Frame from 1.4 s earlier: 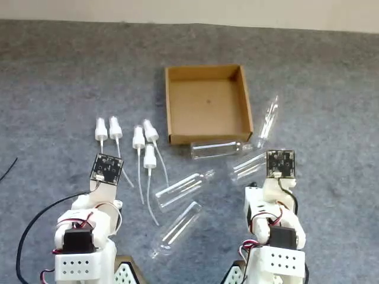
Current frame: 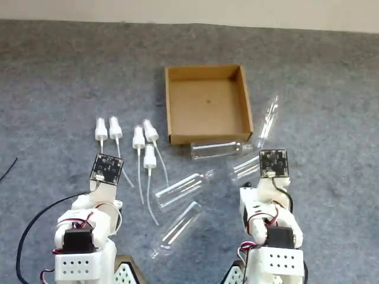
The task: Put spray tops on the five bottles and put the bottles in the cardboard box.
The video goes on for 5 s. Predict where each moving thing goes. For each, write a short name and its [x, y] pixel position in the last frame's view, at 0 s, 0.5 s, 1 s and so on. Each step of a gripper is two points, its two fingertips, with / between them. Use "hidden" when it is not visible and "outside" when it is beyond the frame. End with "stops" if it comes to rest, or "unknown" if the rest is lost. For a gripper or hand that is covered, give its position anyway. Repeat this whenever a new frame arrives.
clear plastic bottle: [252, 164] [252, 164] [252, 164] [253, 166] [261, 168] [269, 169] hidden [306, 166] [308, 164] hidden hidden
left gripper: [99, 199]/[104, 200] [96, 199]/[101, 200] [92, 199]/[97, 200] [90, 199]/[95, 200] [90, 199]/[95, 200] [90, 199]/[95, 200] [81, 188]/[89, 191] [66, 168]/[82, 173] [73, 142]/[93, 144] [87, 124]/[106, 125] [92, 126]/[107, 126]
right gripper: [248, 183]/[253, 184] [250, 174]/[261, 181] [252, 166]/[269, 178] [251, 160]/[270, 177] [253, 160]/[269, 178] [274, 165]/[292, 177] [295, 169]/[314, 176] [296, 168]/[316, 173] [293, 166]/[313, 172] [288, 172]/[308, 177] [287, 176]/[307, 180]

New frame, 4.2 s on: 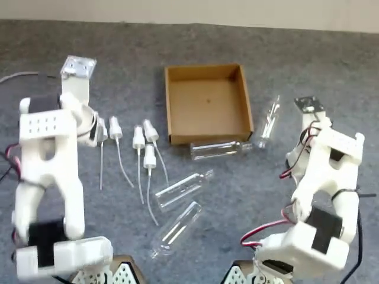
clear plastic bottle: hidden hidden hidden hidden hidden hidden [289, 114] [235, 119] [196, 135] [195, 145] [195, 146]
white spray top: [101, 143] [101, 143] [98, 143] [82, 123] [88, 124] [96, 131] [106, 141] [114, 111] [161, 72] [198, 61] [198, 61]
left gripper: [82, 125]/[102, 125] [90, 124]/[109, 124] [93, 127]/[105, 127] [76, 108]/[89, 107] [84, 108]/[97, 108] [95, 108]/[108, 110] [108, 108]/[120, 111] [111, 72]/[124, 73] [157, 34]/[173, 34] [197, 22]/[217, 26] [198, 22]/[218, 27]
right gripper: [289, 166]/[309, 172] [287, 176]/[307, 180] [287, 176]/[307, 180] [288, 176]/[309, 180] [292, 171]/[312, 176] [289, 153]/[310, 157] [281, 127]/[303, 130] [221, 121]/[245, 118] [179, 134]/[205, 122] [177, 142]/[204, 126] [177, 144]/[204, 128]

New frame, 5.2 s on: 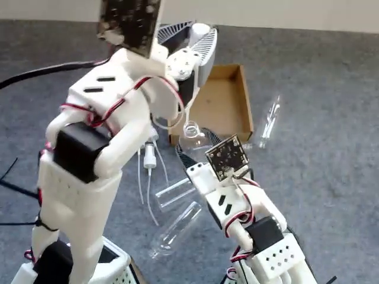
clear plastic bottle: [195, 146] [197, 146] [197, 146] [197, 146] [198, 147] [194, 143] [183, 128] [171, 113] [171, 97] [178, 82] [184, 69]
white spray top: [195, 61] [203, 81] [195, 111] [194, 123] [195, 131] [191, 125] [180, 108] [168, 91] [168, 76] [177, 61] [184, 50]
clear plastic bottle: [268, 123] [268, 123] [268, 123] [268, 123] [268, 123] [268, 123] [268, 123] [268, 123] [274, 125] [284, 128] [292, 130]
left gripper: [194, 22]/[214, 28] [200, 44]/[220, 46] [188, 81]/[208, 86] [180, 84]/[201, 90] [173, 76]/[193, 78] [161, 84]/[183, 90] [150, 105]/[178, 117] [139, 126]/[174, 143] [134, 135]/[170, 152] [133, 134]/[167, 150] [129, 133]/[162, 147]
right gripper: [177, 145]/[204, 129] [177, 144]/[205, 130] [177, 144]/[205, 130] [177, 144]/[205, 130] [178, 144]/[206, 130] [175, 140]/[202, 126] [164, 126]/[191, 114] [153, 113]/[179, 103] [154, 99]/[180, 90] [164, 85]/[188, 76] [171, 73]/[194, 64]

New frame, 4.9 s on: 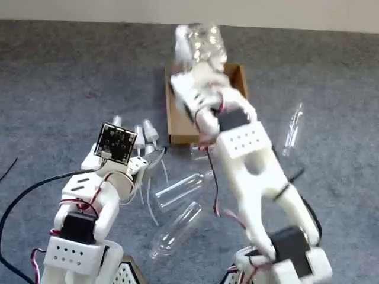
clear plastic bottle: [184, 70] [184, 68] [184, 68] [183, 72] [187, 76] stops
white spray top: [184, 50] [185, 50] [185, 52] [184, 57] [189, 62] stops
left gripper: [131, 134]/[165, 149] [118, 132]/[150, 141] [107, 131]/[139, 134] [107, 131]/[139, 134] [107, 131]/[139, 134] [107, 131]/[139, 134] [107, 131]/[139, 134] [107, 137]/[139, 141] [108, 151]/[140, 156] [109, 165]/[142, 172] [109, 167]/[142, 175]
right gripper: [171, 74]/[194, 65] [172, 68]/[194, 61] [172, 64]/[194, 59] [170, 67]/[193, 62] [173, 72]/[202, 66] [186, 80]/[214, 75] [199, 89]/[225, 85] [213, 106]/[235, 103] [228, 136]/[243, 134] [243, 165]/[251, 165] [246, 171]/[253, 171]

